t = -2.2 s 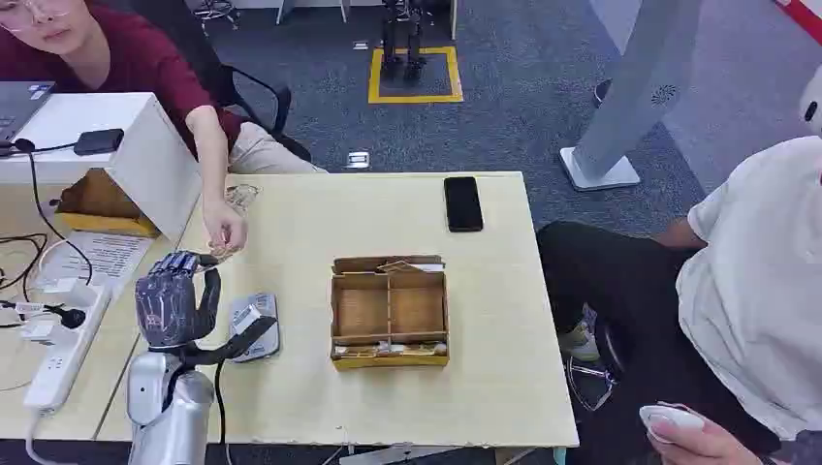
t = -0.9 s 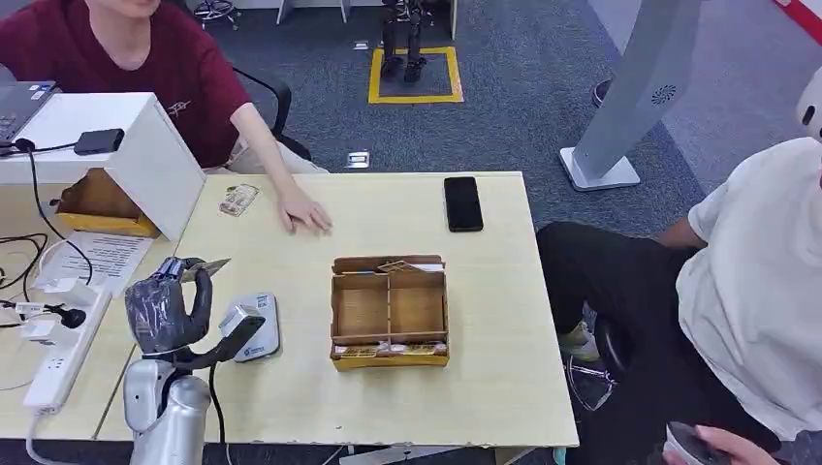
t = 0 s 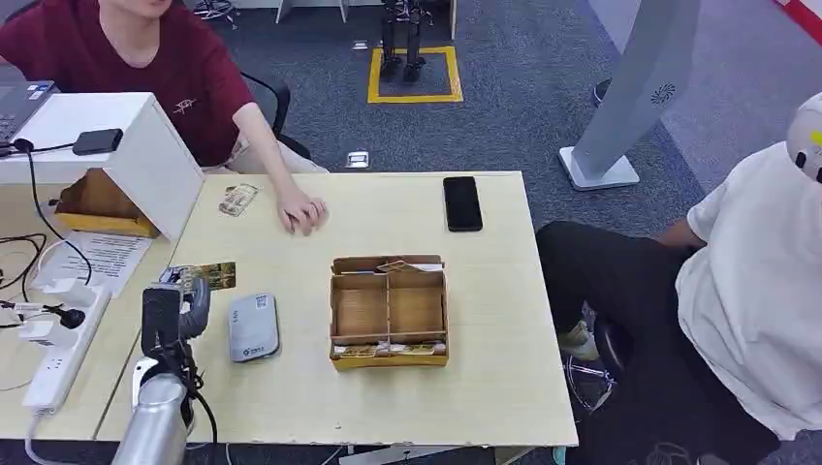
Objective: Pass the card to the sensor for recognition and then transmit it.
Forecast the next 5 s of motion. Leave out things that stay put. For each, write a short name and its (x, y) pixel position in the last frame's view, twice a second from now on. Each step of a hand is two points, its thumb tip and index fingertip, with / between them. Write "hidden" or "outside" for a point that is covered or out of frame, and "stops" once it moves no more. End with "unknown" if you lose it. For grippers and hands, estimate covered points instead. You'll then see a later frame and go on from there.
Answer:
yellow-green picture card: (205, 276) (187, 276) (187, 276) (199, 312) (200, 344) (211, 332) (225, 317) (240, 301) (249, 293) (248, 294) (238, 301)
white and black handheld controller: hidden hidden hidden hidden (754, 455) (713, 419) (690, 422) (670, 434) (667, 446) (693, 451) (705, 453)
five-fingered robot hand: (200, 279)/(186, 274) (180, 279)/(166, 272) (180, 279)/(166, 272) (191, 315)/(176, 307) (189, 344)/(176, 337) (202, 332)/(188, 325) (217, 318)/(203, 310) (233, 303)/(220, 295) (243, 295)/(231, 287) (243, 295)/(232, 288) (232, 303)/(220, 295)
human hand on the left: (290, 231)/(307, 234) (290, 231)/(310, 232) (292, 231)/(310, 234) (292, 231)/(310, 234) (293, 231)/(310, 232) (293, 230)/(311, 231) (261, 245)/(282, 250) (222, 265)/(246, 273) (204, 279)/(230, 288) (209, 282)/(236, 289) (210, 288)/(236, 291)
human hand on the right: outside outside outside outside (769, 451)/(745, 463) (722, 409)/(681, 420) (695, 410)/(654, 422) (672, 421)/(636, 436) (670, 435)/(636, 452) (701, 443)/(664, 461) (717, 446)/(683, 463)

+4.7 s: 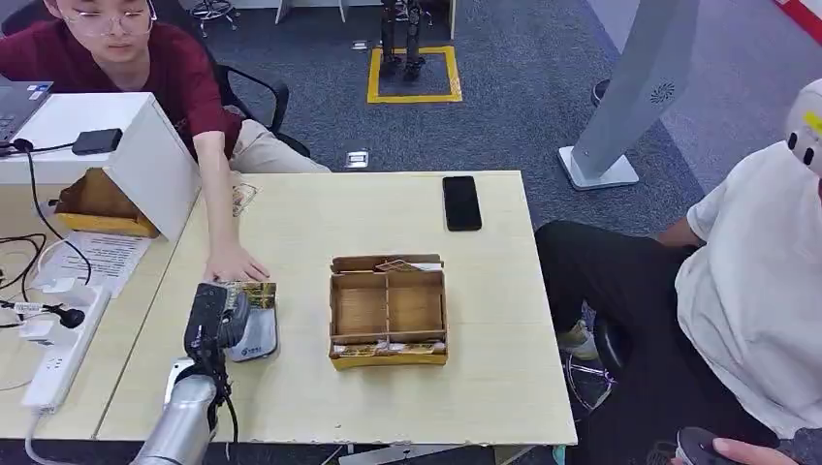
yellow-green picture card: (248, 294) (231, 306) (230, 311) (229, 316) (227, 321) (234, 320) (237, 319) (243, 320) (238, 304) (209, 236) (210, 208)
white and black handheld controller: (704, 451) (706, 455) (695, 449) (684, 443) (673, 437) (667, 440) (669, 443) (686, 444) (679, 442) (641, 427) (633, 424)
five-fingered robot hand: (243, 295)/(231, 288) (225, 308)/(212, 301) (223, 313)/(211, 305) (222, 317)/(210, 309) (221, 321)/(209, 313) (227, 320)/(215, 310) (230, 319)/(218, 308) (235, 319)/(224, 308) (231, 303)/(218, 298) (200, 238)/(187, 235) (195, 210)/(184, 207)
human hand on the left: (208, 283)/(236, 289) (212, 292)/(235, 293) (220, 295)/(251, 294) (229, 299)/(267, 295) (238, 303)/(283, 295) (259, 266)/(299, 261) (274, 234)/(306, 232) (279, 220)/(304, 221) (277, 220)/(303, 222) (273, 218)/(305, 219) (224, 192)/(238, 201)
human hand on the right: (714, 443)/(676, 461) (719, 448)/(687, 463) (703, 438)/(672, 457) (687, 429)/(656, 450) (670, 419)/(641, 443) (663, 423)/(636, 446) (666, 428)/(637, 449) (690, 430)/(651, 448) (688, 433)/(646, 451) (641, 414)/(605, 431) (628, 409)/(595, 425)

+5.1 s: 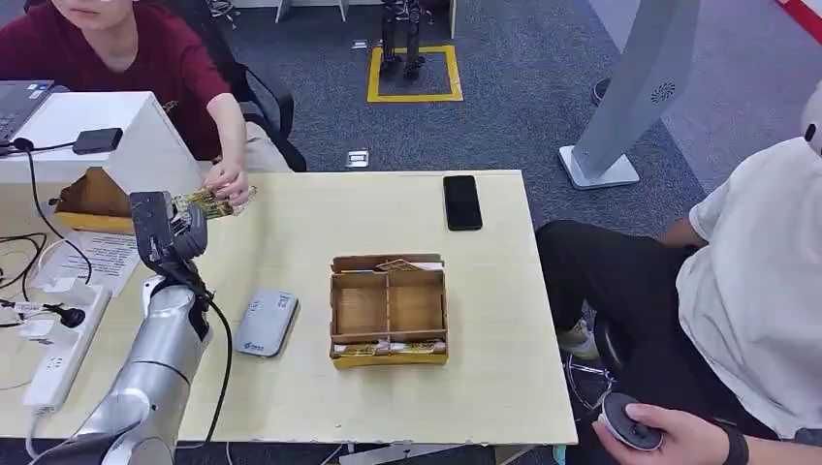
yellow-green picture card: (212, 204) (222, 200) (234, 201) (238, 209) (240, 215) stops
white and black handheld controller: (633, 424) (642, 432) (761, 390) (797, 363) (727, 348) (676, 341) (666, 341) (664, 341) (667, 340) stops
five-fingered robot hand: (195, 207)/(185, 203) (212, 209)/(194, 199) (228, 227)/(180, 197) (262, 305)/(207, 241) (312, 380)/(268, 316) (333, 370)/(327, 312) (357, 360)/(359, 301) (358, 361)/(363, 302) (346, 356)/(346, 293) (356, 369)/(362, 309) (362, 383)/(369, 323)
human hand on the left: (212, 186)/(221, 197) (234, 186)/(242, 194) (248, 195)/(255, 202) (246, 201)/(254, 209) (244, 202)/(257, 213) (242, 199)/(253, 207) (183, 155)/(191, 158) (5, 66)/(0, 56) outside outside outside
human hand on the right: (627, 409)/(595, 425) (643, 410)/(606, 435) (764, 372)/(739, 387) (804, 347)/(780, 352) (740, 337)/(703, 334) (688, 332)/(652, 330) (679, 334)/(641, 331) (678, 333)/(639, 332) (682, 334)/(641, 332) (690, 329)/(650, 323) (685, 332)/(645, 328)

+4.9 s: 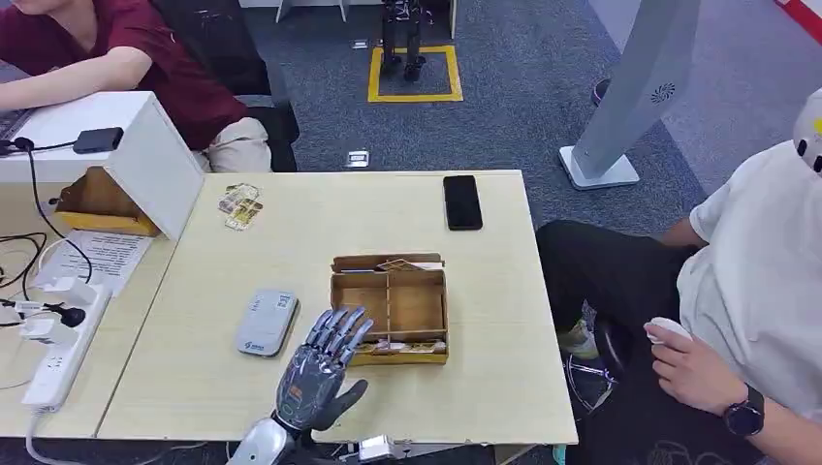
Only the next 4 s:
yellow picture card: (361, 349) (361, 349) (361, 349) (361, 351) (355, 347) (328, 330) (305, 310) (283, 283) (261, 259)
white and black handheld controller: (672, 338) (668, 340) (667, 343) (668, 344) (692, 334) (710, 329) (703, 340) (687, 359) (677, 374)
five-fingered robot hand: (363, 383)/(370, 322) (358, 385)/(363, 325) (351, 371)/(354, 338) (345, 360)/(345, 348) (338, 350)/(335, 340) (308, 323)/(312, 315) (284, 297)/(294, 291) (266, 274)/(277, 268) (248, 257)/(258, 249)
human hand on the left: outside outside outside outside outside outside outside (111, 125)/(117, 118) (232, 213)/(262, 209)
human hand on the right: (686, 331)/(646, 328) (682, 334)/(642, 331) (683, 338)/(642, 336) (687, 340)/(643, 340) (713, 333)/(666, 329) (735, 333)/(683, 324) (731, 343)/(676, 335) (707, 354)/(661, 356) (686, 360)/(651, 374)

